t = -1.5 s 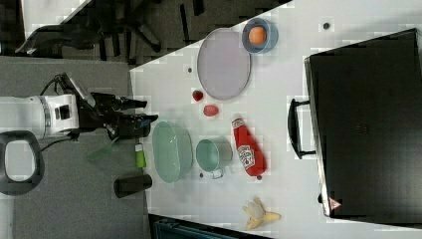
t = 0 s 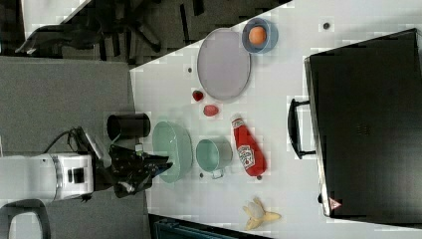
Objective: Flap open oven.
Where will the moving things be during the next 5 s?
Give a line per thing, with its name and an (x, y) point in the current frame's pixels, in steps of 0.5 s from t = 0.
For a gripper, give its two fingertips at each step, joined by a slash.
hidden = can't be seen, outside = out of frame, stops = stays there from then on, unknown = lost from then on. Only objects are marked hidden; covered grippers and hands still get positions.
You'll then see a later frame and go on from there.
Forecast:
oven door with black handle: (310, 127) (310, 127) (310, 127) (310, 127) (310, 127) (309, 127) (307, 127) (305, 127) (302, 127) (300, 126) (298, 125)
black robot gripper: (168, 158)/(172, 164) (191, 149)/(196, 153) (239, 141)/(244, 144) (270, 133)/(276, 135) (290, 126)/(297, 126) (296, 124)/(303, 124) (296, 125)/(302, 125) (294, 126)/(300, 126) (289, 128)/(295, 128) (284, 130)/(289, 130) (276, 128)/(281, 128)

